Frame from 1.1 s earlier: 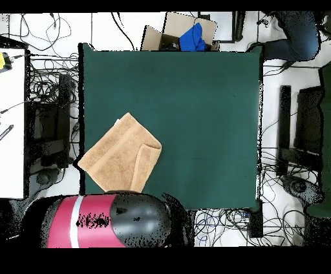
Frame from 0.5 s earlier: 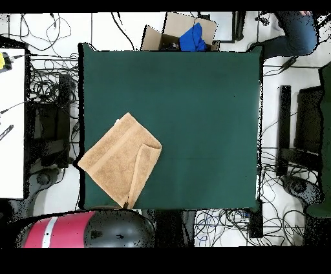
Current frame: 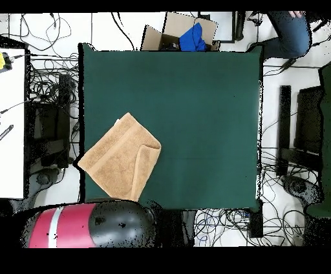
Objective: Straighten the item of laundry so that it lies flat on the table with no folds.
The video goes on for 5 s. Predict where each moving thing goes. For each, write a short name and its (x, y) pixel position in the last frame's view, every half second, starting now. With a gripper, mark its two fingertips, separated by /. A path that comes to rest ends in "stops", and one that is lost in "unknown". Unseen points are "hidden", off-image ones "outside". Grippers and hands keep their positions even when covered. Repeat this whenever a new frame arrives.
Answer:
gripper: (130, 209)/(137, 214) (131, 208)/(139, 213) (134, 202)/(141, 207) (137, 201)/(145, 207) (143, 199)/(151, 205) (146, 200)/(154, 206) (149, 200)/(156, 206) (154, 202)/(161, 208) (158, 203)/(165, 208) (157, 201)/(165, 206) (154, 197)/(162, 203)

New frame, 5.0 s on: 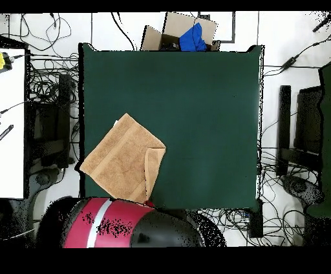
gripper: (154, 197)/(162, 203) (152, 193)/(160, 199) (151, 187)/(158, 192) (147, 186)/(154, 191) (143, 185)/(151, 190) (142, 185)/(150, 190) (142, 185)/(150, 190) (144, 186)/(151, 191) (147, 190)/(154, 195) (147, 190)/(154, 195) (149, 191)/(157, 196)

